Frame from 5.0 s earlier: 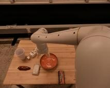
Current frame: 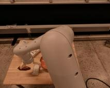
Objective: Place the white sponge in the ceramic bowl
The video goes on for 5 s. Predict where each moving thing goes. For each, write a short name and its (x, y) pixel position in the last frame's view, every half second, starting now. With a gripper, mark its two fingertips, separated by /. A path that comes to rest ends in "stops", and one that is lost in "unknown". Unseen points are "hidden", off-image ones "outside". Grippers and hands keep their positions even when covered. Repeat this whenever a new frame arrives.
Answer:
robot's right gripper: (23, 69)/(39, 64) (24, 69)/(39, 65) (24, 69)/(40, 65) (25, 68)/(40, 65) (25, 68)/(40, 66) (25, 68)/(41, 66) (26, 69)/(41, 68) (27, 72)/(42, 71) (28, 73)/(43, 72) (32, 73)/(42, 72) (36, 73)/(39, 72)

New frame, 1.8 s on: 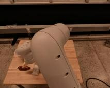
white sponge: (36, 70) (36, 70) (36, 70) (36, 70) (36, 70) (36, 70) (36, 70) (38, 69) (38, 68) (39, 65) (39, 63)
robot's right gripper: (25, 68)/(40, 66) (25, 68)/(41, 66) (25, 68)/(41, 66) (26, 71)/(42, 70) (28, 73)/(43, 72) (30, 73)/(43, 72) (34, 73)/(40, 73) (37, 72)/(39, 71) (35, 71)/(42, 70) (36, 70)/(42, 69) (39, 67)/(41, 66)

